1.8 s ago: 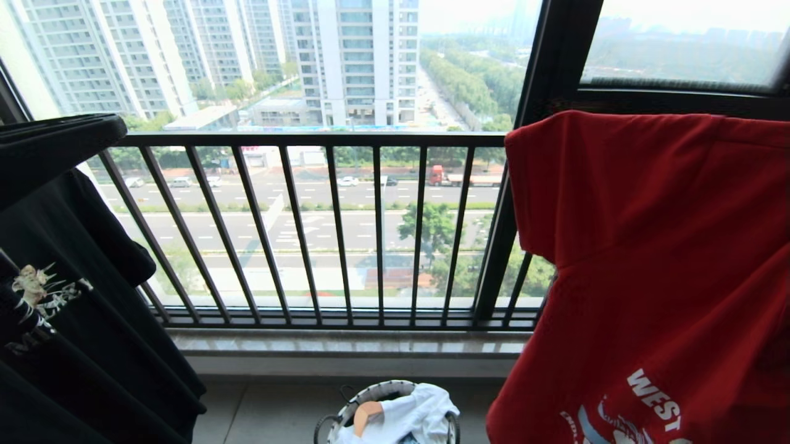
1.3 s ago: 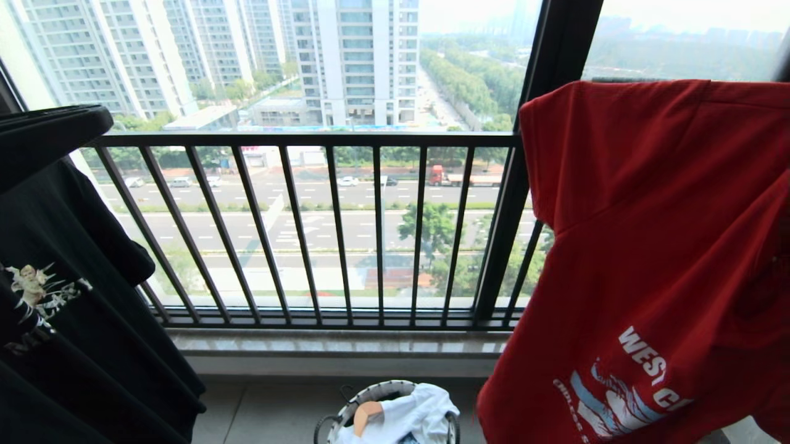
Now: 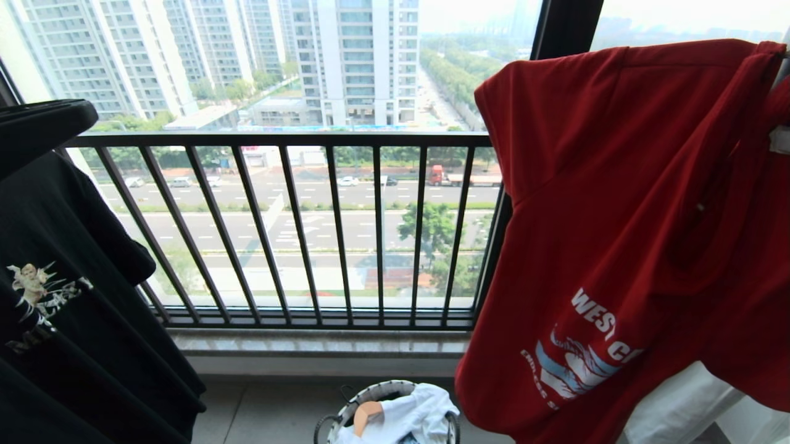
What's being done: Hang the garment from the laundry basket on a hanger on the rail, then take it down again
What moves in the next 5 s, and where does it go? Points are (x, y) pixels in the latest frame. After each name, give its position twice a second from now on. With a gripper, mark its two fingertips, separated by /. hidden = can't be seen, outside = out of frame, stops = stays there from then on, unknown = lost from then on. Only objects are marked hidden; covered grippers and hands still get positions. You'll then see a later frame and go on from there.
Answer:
red printed T-shirt: (648, 234) (608, 225) (539, 210) (506, 211) (491, 209) (480, 215) (470, 221) (466, 224) (475, 224) (477, 231) (496, 231)
white wire hanger: (741, 133) (677, 124) (581, 99) (527, 102) (502, 98) (489, 104) (476, 110) (470, 115) (479, 121) (492, 121) (501, 123)
robot's left gripper: (75, 100)/(78, 101) (87, 108)/(91, 110) (118, 126)/(122, 128) (114, 124)/(117, 126) (98, 116)/(101, 117) (76, 106)/(80, 107) (62, 100)/(66, 101) (55, 97)/(59, 98) (68, 104)/(71, 106) (71, 107)/(74, 109) (79, 114)/(82, 116)
robot's right gripper: (784, 135)/outside (704, 133)/(711, 129) (604, 113)/(612, 110) (546, 114)/(553, 111) (528, 103)/(536, 100) (512, 112)/(519, 108) (493, 115)/(500, 111) (488, 127)/(501, 119) (481, 171)/(543, 132) (523, 254)/(595, 198) (561, 294)/(627, 241)

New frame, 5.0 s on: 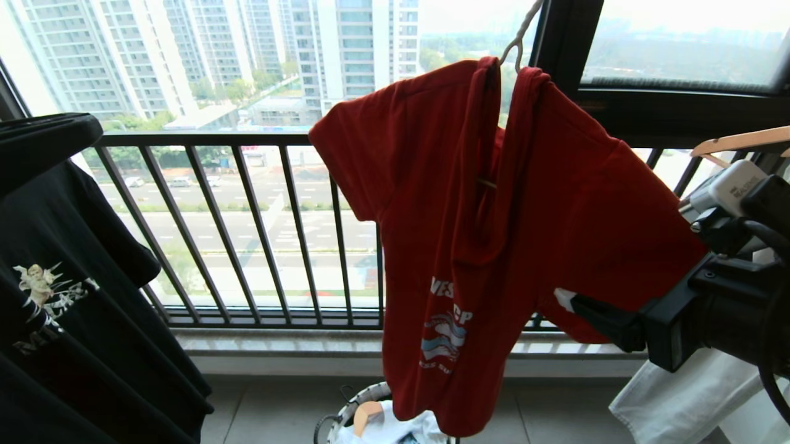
red printed T-shirt: (496, 231) (498, 240) (499, 249) (507, 252) (518, 251) (528, 256) (528, 264) (511, 265) (481, 255) (484, 252) (530, 266)
white wire hanger: (501, 123) (498, 124) (495, 125) (505, 126) (523, 127) (539, 128) (531, 129) (498, 127) (468, 124) (475, 122) (522, 128)
robot's left gripper: (79, 114)/(82, 116) (78, 114)/(82, 116) (79, 114)/(82, 116) (78, 114)/(81, 116) (76, 113)/(79, 115) (72, 111)/(75, 113) (69, 110)/(72, 112) (69, 110)/(72, 112) (74, 114)/(77, 116) (88, 122)/(92, 124) (113, 137)/(116, 140)
robot's right gripper: (561, 294)/(627, 241) (587, 310)/(626, 278) (618, 311)/(619, 310) (623, 336)/(625, 334) (626, 359)/(627, 357) (631, 373)/(633, 371) (634, 390)/(635, 388) (635, 386)/(640, 379) (643, 357)/(685, 314) (699, 287)/(723, 265) (715, 194)/(755, 156)

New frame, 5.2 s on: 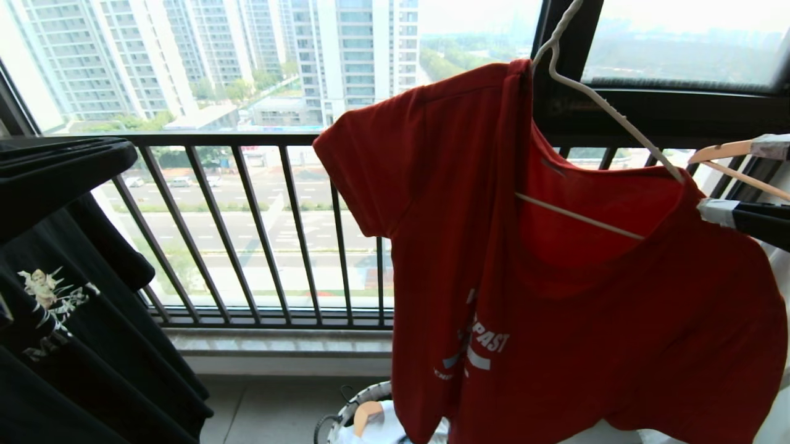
red printed T-shirt: (549, 274) (554, 274) (526, 267) (491, 268) (475, 271) (479, 273) (490, 275) (501, 277) (511, 280) (503, 270) (468, 257)
white wire hanger: (543, 131) (545, 132) (511, 128) (470, 128) (451, 130) (450, 130) (453, 129) (457, 128) (463, 127) (466, 127) (472, 124)
robot's left gripper: (117, 141)/(120, 143) (127, 148)/(130, 150) (150, 163)/(153, 166) (194, 185)/(197, 188) (241, 210)/(244, 212) (345, 163)/(348, 164) (398, 165)/(437, 179) (385, 141)/(466, 167) (404, 126)/(420, 131) (380, 81)/(384, 82) (327, 75)/(332, 75)
robot's right gripper: (707, 204)/(757, 149) (681, 225)/(728, 144) (618, 223)/(630, 174) (615, 220)/(615, 216) (612, 229)/(612, 225) (624, 231)/(624, 227) (625, 228)/(625, 224) (636, 226)/(636, 222) (647, 227)/(646, 223) (644, 226)/(644, 222) (639, 239)/(639, 235)

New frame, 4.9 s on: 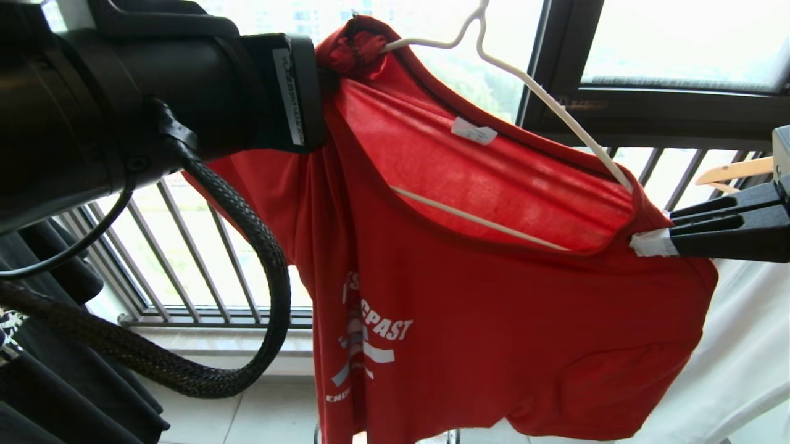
red printed T-shirt: (467, 253) (475, 282) (475, 287) (475, 289) (475, 284) (492, 288) (509, 292) (526, 296) (550, 289) (553, 281) (558, 283)
white wire hanger: (472, 123) (472, 129) (470, 130) (470, 130) (472, 131) (477, 130) (482, 129) (490, 128) (522, 126) (533, 121) (525, 122)
robot's left gripper: (328, 69)/(332, 69) (316, 113)/(319, 112) (299, 134)/(302, 134) (284, 134)/(328, 129) (268, 136)/(339, 123) (140, 58)/(165, 30) (132, 42)/(133, 40) (152, 61)/(154, 59) (181, 96)/(183, 95) (138, 214)/(141, 215) outside
robot's right gripper: (639, 238)/(638, 234) (641, 239)/(641, 235) (640, 241)/(640, 237) (637, 242)/(637, 238) (629, 243)/(629, 239) (630, 242)/(630, 238) (627, 246)/(627, 241) (643, 260)/(637, 201) (776, 120)/(757, 99) outside outside

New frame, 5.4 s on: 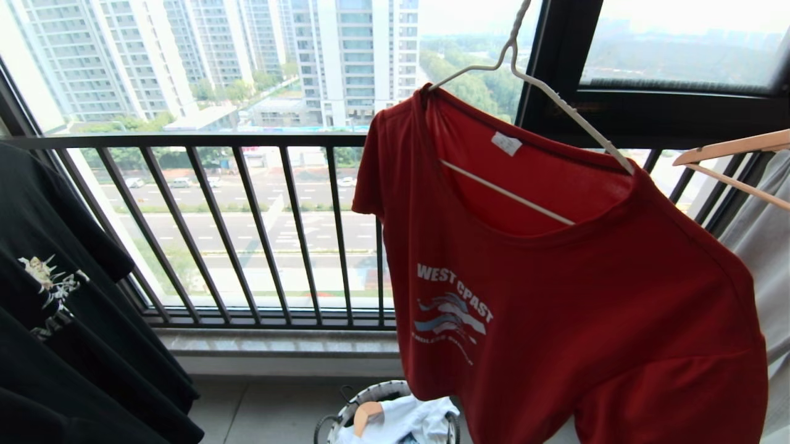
red printed T-shirt: (562, 284) (544, 296) (549, 308) (552, 301) (554, 294) (553, 291) (544, 295) (536, 300) (539, 301) (550, 295) (542, 284)
white wire hanger: (518, 123) (495, 130) (504, 136) (510, 131) (517, 126) (518, 125) (510, 130) (501, 135) (504, 137) (517, 132) (517, 123)
robot's right gripper: outside outside outside outside outside outside outside outside outside outside (618, 48)/(657, 51)

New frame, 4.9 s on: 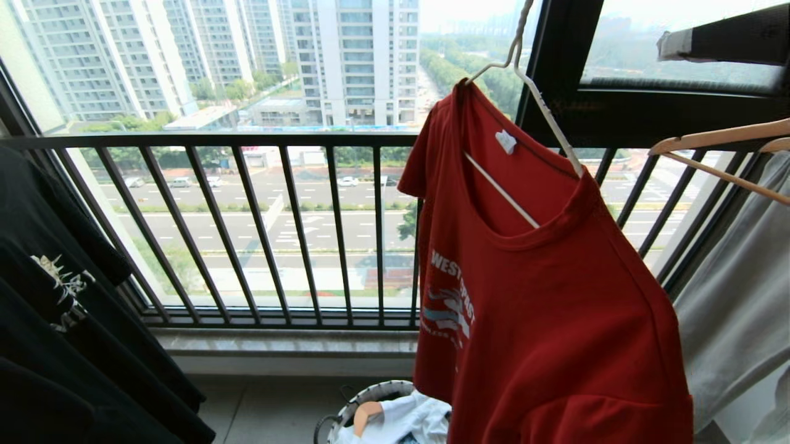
red printed T-shirt: (543, 284) (538, 284) (513, 275) (483, 264) (490, 263) (508, 266) (525, 265) (533, 259) (549, 266) stops
white wire hanger: (518, 123) (513, 121) (498, 117) (481, 112) (489, 110) (504, 109) (518, 104) (533, 96) (550, 101) (549, 99) (560, 89)
robot's right gripper: (668, 48)/(690, 51) (541, 52)/(614, 55) (465, 58)/(559, 64) (447, 72)/(526, 72) (481, 67)/(485, 66) (490, 58)/(494, 58) (501, 62)/(506, 61) (518, 42)/(523, 41) (529, 48)/(534, 48) (528, 43)/(533, 43) (542, 23)/(547, 23)

